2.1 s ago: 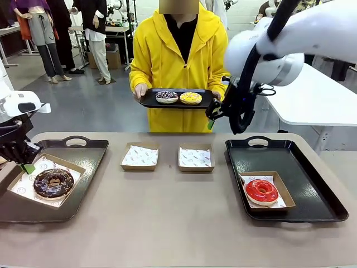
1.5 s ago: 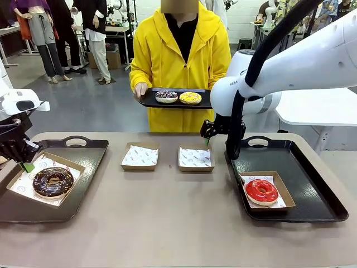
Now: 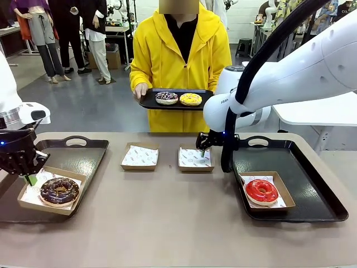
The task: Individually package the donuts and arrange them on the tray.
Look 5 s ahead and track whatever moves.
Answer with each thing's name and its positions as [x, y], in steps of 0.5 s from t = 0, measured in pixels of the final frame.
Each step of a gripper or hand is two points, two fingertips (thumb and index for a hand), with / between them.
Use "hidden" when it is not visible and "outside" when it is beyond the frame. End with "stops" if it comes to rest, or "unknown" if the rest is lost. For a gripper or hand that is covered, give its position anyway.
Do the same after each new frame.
paper-lined cardboard box: [196, 158] [196, 158] [196, 158] [196, 158] [196, 158] [194, 158] [194, 158] [196, 147] [199, 134] [198, 130] [196, 129]
hand on the left: [143, 94]/[141, 102] [143, 94]/[141, 102] [143, 94]/[141, 102] [143, 94]/[141, 101] [143, 94]/[141, 101] [143, 93]/[141, 101] [144, 92]/[142, 100] [150, 92]/[154, 94] [157, 92]/[169, 86] [164, 95]/[177, 89] [171, 98]/[183, 95]
robot's left gripper: [32, 184]/[32, 184] [31, 179]/[30, 179] [34, 181]/[33, 181] [42, 185]/[29, 184] [45, 185]/[26, 183] [49, 184]/[21, 181] [51, 178]/[22, 176] [25, 138]/[12, 149] outside outside outside
robot's right gripper: [226, 158]/[203, 156] [223, 159]/[200, 157] [220, 157]/[197, 155] [216, 158]/[200, 157] [211, 158]/[205, 158] [209, 158]/[207, 158] [209, 157]/[208, 157] [215, 145]/[214, 145] [218, 129]/[218, 129] [215, 125]/[215, 125] [214, 124]/[213, 124]

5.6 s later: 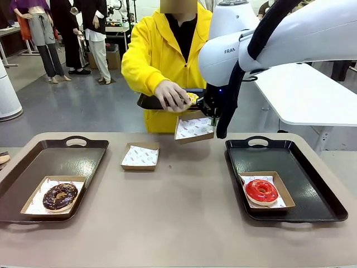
paper-lined cardboard box: [195, 127] [195, 128] [195, 128] [195, 129] [210, 127] [253, 132] [277, 137] [279, 137] [279, 137] [278, 138] [273, 138]
dark donut with pink and white sprinkles: [176, 103] [181, 111] [187, 119] [192, 127] [206, 126] [247, 131] [271, 136] [273, 136] [272, 136] [271, 137] [267, 137]
yellow frosted donut: [189, 99] [186, 101] [184, 103] [181, 104] [178, 105] [181, 104] [186, 103] [191, 101] [192, 100] stops
small black serving tray: [176, 99] [174, 101] [171, 102] [169, 104] [167, 105] [169, 105] [175, 103] [179, 101] [180, 100] stops
hand on the left: [179, 102]/[190, 103] [164, 102]/[170, 104] [149, 101]/[150, 106] [133, 100]/[131, 107] [128, 102]/[126, 109] [130, 102]/[128, 109] [136, 101]/[134, 108] [142, 99]/[140, 106] [143, 97]/[141, 105] stops
hand on the right: [211, 93]/[213, 102] [209, 94]/[210, 103] [206, 95]/[207, 105] [204, 97]/[205, 106] [201, 97]/[206, 107] [204, 97]/[209, 106] [210, 96]/[214, 105] [215, 94]/[219, 103] stops
robot's left gripper: outside outside outside outside outside [3, 125]/outside [51, 132]/[28, 148] [82, 147]/[57, 157] [92, 151]/[66, 160] [90, 151]/[64, 160] [103, 142]/[76, 148]
robot's right gripper: [214, 124]/[213, 124] [214, 124]/[213, 124] [214, 124]/[213, 124] [214, 124]/[213, 124] [228, 123]/[228, 123] [280, 129]/[279, 129] [303, 137]/[303, 137] [297, 137]/[297, 137] [297, 136]/[297, 136] [298, 136]/[297, 136] [295, 134]/[294, 134]

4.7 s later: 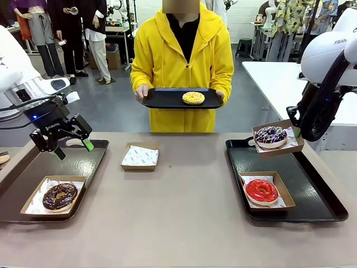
paper-lined cardboard box: [278, 138] [270, 137] [263, 137] [260, 139] [258, 143] [258, 143] [258, 144] [257, 145] [257, 147] [257, 149] [257, 151]
dark donut with pink and white sprinkles: [271, 137] [264, 137] [257, 136] [254, 139] [252, 142] [252, 143] [252, 143] [252, 144] [252, 146] [252, 148] [252, 150]
robot's left gripper: [90, 150]/[64, 159] [112, 137]/[86, 139] [125, 134]/[101, 133] [132, 136]/[109, 135] [134, 137]/[111, 137] [134, 137]/[111, 137] [134, 136]/[111, 136] [135, 142]/[112, 142] [134, 147]/[112, 147] [133, 150]/[110, 150] [130, 154]/[115, 154]
robot's right gripper: [298, 136]/[297, 136] [290, 131]/[290, 131] [278, 131]/[278, 131] [274, 140]/[273, 140] [273, 140]/[273, 140] [273, 140]/[273, 140] [273, 139]/[273, 139] [274, 143]/[274, 143] [275, 145]/[274, 145] [273, 147]/[272, 147] [277, 147]/[268, 147]

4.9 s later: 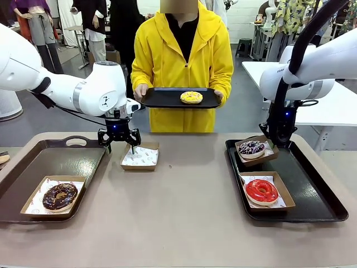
paper-lined cardboard box: [140, 156] [140, 156] [140, 152] [140, 148] [139, 143] [142, 131] [144, 120] [147, 108] stops
yellow frosted donut: [191, 98] [191, 97] [191, 97] [191, 97] [191, 97] [191, 97] [191, 97] [191, 97] [185, 87] [155, 98] [152, 107]
hand on the left: [143, 94]/[141, 102] [143, 94]/[141, 102] [143, 94]/[141, 101] [143, 94]/[141, 101] [143, 94]/[141, 101] [160, 94]/[162, 99] [177, 93]/[183, 96] [194, 93]/[204, 94] [187, 85]/[198, 85] [158, 97]/[168, 98] [157, 89]/[166, 90]
robot's left gripper: [130, 154]/[114, 154] [126, 156]/[120, 156] [125, 156]/[122, 156] [124, 155]/[124, 155] [124, 137]/[124, 137] [126, 118]/[126, 118] [130, 104]/[130, 104] stops
robot's right gripper: [276, 147]/[269, 147] [282, 146]/[264, 146] [284, 146]/[262, 145] [285, 143]/[262, 142] [293, 137]/[274, 130] [341, 140]/[334, 120] [348, 153]/[349, 131] [346, 157]/[346, 134] stops

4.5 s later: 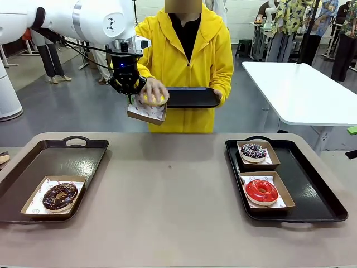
paper-lined cardboard box: [147, 109] [147, 110] [147, 110] [147, 110] [132, 106] [105, 107] [84, 114] [78, 118] [78, 118] [72, 124] [66, 137]
yellow frosted donut: [155, 98] [152, 107] [151, 110] [151, 110] [136, 106] [109, 108] [89, 116] [83, 120] [83, 120] [78, 126] [72, 139]
small black serving tray: [180, 98] [179, 99] [175, 101] [170, 103] [169, 104] [174, 104] [190, 100] [215, 91] [237, 83] [261, 82] [282, 86]
hand on the left: [158, 97]/[168, 98] [157, 89]/[166, 90] [145, 93]/[148, 98] [132, 99]/[131, 106] [129, 101]/[128, 108] [136, 101]/[134, 108] [155, 100]/[153, 106] [189, 95]/[188, 100] [225, 87]/[230, 93] [261, 87]/[269, 93] [287, 91]/[295, 98]
hand on the right: [214, 90]/[218, 100] [213, 92]/[217, 101] [210, 93]/[214, 103] [205, 95]/[209, 105] [203, 96]/[207, 106] [207, 95]/[211, 104] [218, 90]/[222, 97] [234, 80]/[238, 85] [238, 72]/[246, 73] [245, 73]/[256, 72] [257, 76]/[266, 76]
robot's left gripper: [131, 102]/[131, 102] [131, 102]/[131, 102] [131, 102]/[131, 102] [131, 102]/[131, 102] [122, 100]/[122, 100] [84, 98]/[84, 98] [62, 112]/[62, 112] [60, 114]/[59, 114] [60, 114]/[59, 114] [56, 120]/[56, 120] [49, 132]/[49, 132]

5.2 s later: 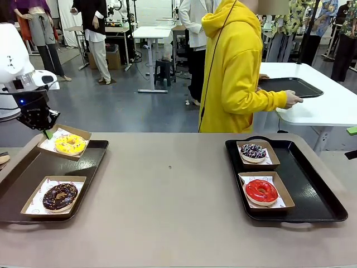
paper-lined cardboard box: [65, 142] [64, 150] [64, 157] [61, 161] stops
yellow frosted donut: [70, 145] [69, 152] [69, 160] [66, 162] stops
small black serving tray: [289, 88] [296, 94] [304, 101] [308, 103] stops
hand on the left: [295, 93]/[303, 100] [299, 97]/[312, 104] [303, 102]/[320, 107] [304, 106]/[322, 110] stops
hand on the right: [261, 78]/[269, 78] [273, 83]/[280, 80] [285, 88]/[292, 83] [288, 92]/[295, 88] stops
robot's left gripper: [49, 137]/[49, 137] [49, 148]/[48, 148] [49, 152]/[47, 152] [52, 152]/[43, 152] [58, 147]/[36, 147] [62, 142]/[38, 144] [45, 120]/[27, 134] outside outside outside outside

